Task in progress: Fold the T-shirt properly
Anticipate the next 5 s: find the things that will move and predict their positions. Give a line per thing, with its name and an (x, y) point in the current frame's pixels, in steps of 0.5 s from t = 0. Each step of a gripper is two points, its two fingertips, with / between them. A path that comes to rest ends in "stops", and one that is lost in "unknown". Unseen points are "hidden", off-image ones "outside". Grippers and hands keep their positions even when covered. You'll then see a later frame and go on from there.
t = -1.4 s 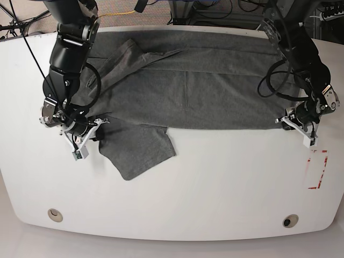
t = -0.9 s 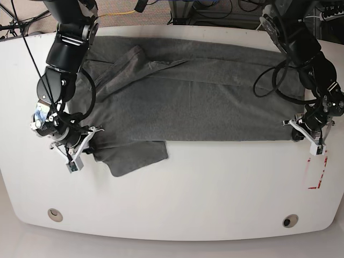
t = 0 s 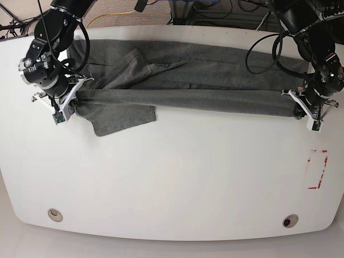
grey T-shirt: (182, 80) (182, 78) (183, 76) (184, 74) (184, 74) (184, 74) (184, 74) (184, 74) (184, 72) (183, 69) (182, 68)
robot's left gripper: (299, 119)/(299, 119) (302, 103)/(298, 102) (310, 117)/(293, 111) (318, 113)/(302, 110) (318, 106)/(302, 104) (316, 97)/(301, 95) (316, 99)/(301, 96) (316, 99)/(301, 97) (310, 100)/(295, 97) (309, 101)/(294, 98) (307, 102)/(292, 98)
robot's right gripper: (76, 105)/(75, 106) (82, 77)/(70, 80) (86, 91)/(64, 96) (96, 113)/(77, 116) (121, 117)/(103, 121) (117, 123)/(100, 128) (116, 123)/(99, 126) (113, 122)/(112, 122) (98, 101)/(98, 101) (88, 75)/(87, 75) (89, 64)/(72, 69)

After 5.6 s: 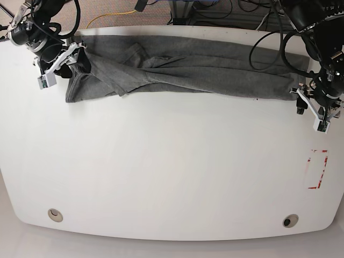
grey T-shirt: (182, 68) (182, 68) (182, 80) (177, 92) (175, 97) (174, 97) (173, 97) (163, 98) (146, 98) (144, 98) (142, 98)
robot's left gripper: (315, 122)/(298, 117) (298, 102)/(282, 98) (293, 106)/(278, 103) (295, 122)/(280, 119) (299, 117)/(282, 114) (289, 109)/(273, 109) (273, 108)/(271, 107) (248, 119)/(246, 118) (192, 119)/(190, 117) (184, 115)/(182, 113) (164, 122)/(154, 108)
robot's right gripper: (88, 75)/(72, 78) (109, 72)/(103, 74) (106, 88)/(101, 89) (96, 103)/(91, 103) stops

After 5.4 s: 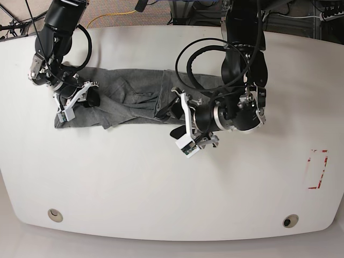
grey T-shirt: (140, 98) (140, 97) (139, 97) (138, 97) (135, 99) (130, 101) (126, 103) (122, 109) (131, 112) (133, 113) (135, 107)
robot's left gripper: (171, 136)/(159, 122) (221, 116)/(209, 105) (220, 109)/(208, 100) (217, 107)/(205, 98) (217, 108)/(205, 99) (217, 107)/(205, 99) (199, 113)/(187, 108) (177, 119)/(166, 118) (170, 120)/(159, 121) stops
robot's right gripper: (96, 103)/(91, 104) (95, 112)/(81, 115) (55, 122)/(34, 118) (51, 103)/(39, 93) (77, 101)/(64, 94) (80, 106)/(78, 105) (70, 113)/(67, 113) (82, 122)/(79, 123) (113, 118)/(110, 119) (124, 126)/(121, 127) (159, 124)/(139, 134)

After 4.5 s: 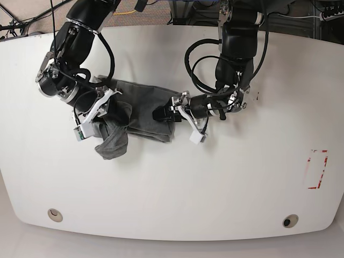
grey T-shirt: (133, 113) (135, 107) (136, 104) (136, 104) (136, 105) (135, 106) (134, 106) (134, 108) (135, 115) (138, 120) (155, 120)
robot's left gripper: (170, 120)/(159, 120) (169, 120)/(159, 120) (206, 133)/(197, 132) (227, 126)/(218, 124) (229, 118)/(220, 116) (222, 117)/(212, 114) (177, 105)/(168, 94) (143, 99)/(135, 84) (162, 116)/(153, 103) (186, 136)/(175, 125) (214, 155)/(202, 146)
robot's right gripper: (124, 126)/(121, 127) (159, 124)/(139, 134) (147, 115)/(124, 129) (156, 120)/(133, 135) (174, 123)/(165, 129) (179, 149)/(171, 155) (119, 144)/(109, 148) (105, 127)/(95, 131) (102, 131)/(94, 132) (99, 128)/(91, 130) (122, 111)/(113, 114)

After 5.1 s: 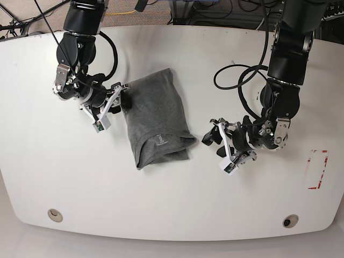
grey T-shirt: (158, 120) (166, 119) (166, 119) (164, 119) (163, 118) (162, 118) (161, 119) (162, 119) (170, 123) (249, 132) (311, 113)
robot's left gripper: (217, 157)/(205, 147) (227, 161)/(214, 151) (199, 122)/(187, 110) (197, 106)/(185, 94) (195, 107)/(183, 95) (177, 117)/(165, 103) (149, 123)/(136, 110) (162, 134)/(139, 126) (164, 130)/(143, 120) (263, 138)/(242, 134) (323, 118)/(305, 111)
robot's right gripper: (127, 109)/(118, 112) (131, 115)/(121, 120) (144, 141)/(133, 146) (158, 136)/(150, 139) (156, 138)/(149, 139) (144, 144)/(135, 148) (98, 158)/(88, 159) (75, 153)/(66, 153) (75, 151)/(65, 150) (75, 151)/(66, 150) (80, 150)/(71, 150)

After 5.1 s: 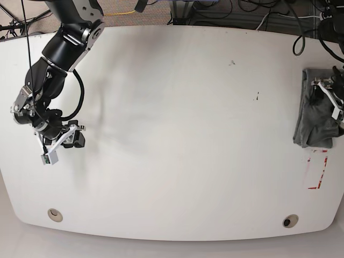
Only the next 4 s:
grey T-shirt: (322, 108) (328, 104) stops
robot's left gripper: (330, 115)/(312, 108) outside/(331, 119) (306, 153)/(283, 146) (283, 132)/(259, 125) (275, 61)/(250, 51) (276, 19)/(254, 12) outside outside (250, 5)/(235, 3)
robot's right gripper: (81, 148)/(72, 148) (84, 137)/(74, 137) (90, 139)/(80, 141) (86, 121)/(75, 123) (91, 67)/(80, 69) (112, 19)/(102, 21) outside outside (129, 1)/outside

